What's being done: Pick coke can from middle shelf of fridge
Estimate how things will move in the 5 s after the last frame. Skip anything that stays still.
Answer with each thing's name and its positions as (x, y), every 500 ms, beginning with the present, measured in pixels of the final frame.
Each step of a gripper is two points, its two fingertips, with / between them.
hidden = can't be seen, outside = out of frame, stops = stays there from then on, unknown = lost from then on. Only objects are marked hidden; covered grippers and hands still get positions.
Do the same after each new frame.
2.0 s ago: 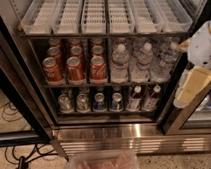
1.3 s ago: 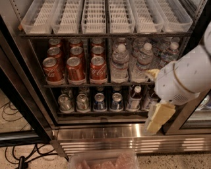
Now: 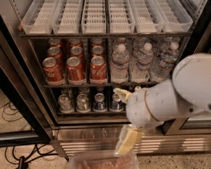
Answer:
robot gripper with yellow fingers: (114, 90)/(117, 155) (100, 87)/(96, 148) (88, 81)/(81, 138) (81, 80)/(76, 137) (76, 81)/(68, 138) (69, 83)/(54, 139) (65, 84)/(41, 138) (67, 82)/(36, 132) (70, 80)/(35, 125) (76, 77)/(38, 117) (87, 74)/(46, 106)

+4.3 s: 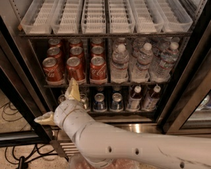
robot gripper with yellow fingers: (73, 79)/(35, 120) (83, 75)/(43, 110) (87, 74)/(46, 106) (87, 77)/(40, 103) (88, 78)/(40, 99) (79, 77)/(39, 98) (72, 77)/(36, 99) (65, 76)/(35, 95) (62, 76)/(35, 93) (60, 75)/(35, 89) (58, 74)/(36, 86)

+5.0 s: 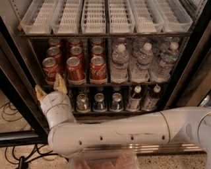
robot gripper with yellow fingers: (58, 74)/(36, 86) (59, 72)/(37, 84) (60, 70)/(38, 81) (61, 67)/(40, 78) (63, 63)/(42, 73) (63, 63)/(43, 72) (62, 63)/(43, 72) (61, 64)/(42, 72) (61, 63)/(42, 73) (61, 62)/(42, 73) (61, 61)/(41, 73)

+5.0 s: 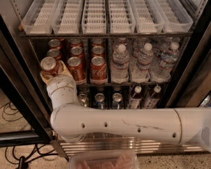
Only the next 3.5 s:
red Coca-Cola can: (52, 70) (60, 74) (67, 78) (71, 81) (68, 82) (73, 82) (83, 81) (83, 82)
red Coca-Cola can: (56, 61) (55, 65) (54, 68) (53, 70) stops
red Coca-Cola can: (57, 51) (56, 54) (55, 57) (55, 59) stops
red Coca-Cola can: (61, 44) (60, 46) (59, 49) (59, 50) stops
robot gripper with yellow fingers: (61, 61)/(41, 73) (68, 65)/(48, 78) (75, 69)/(55, 84) (79, 72)/(59, 88) (76, 73)/(56, 89) (81, 73)/(61, 89) (91, 73)/(70, 87) (91, 75)/(72, 89)

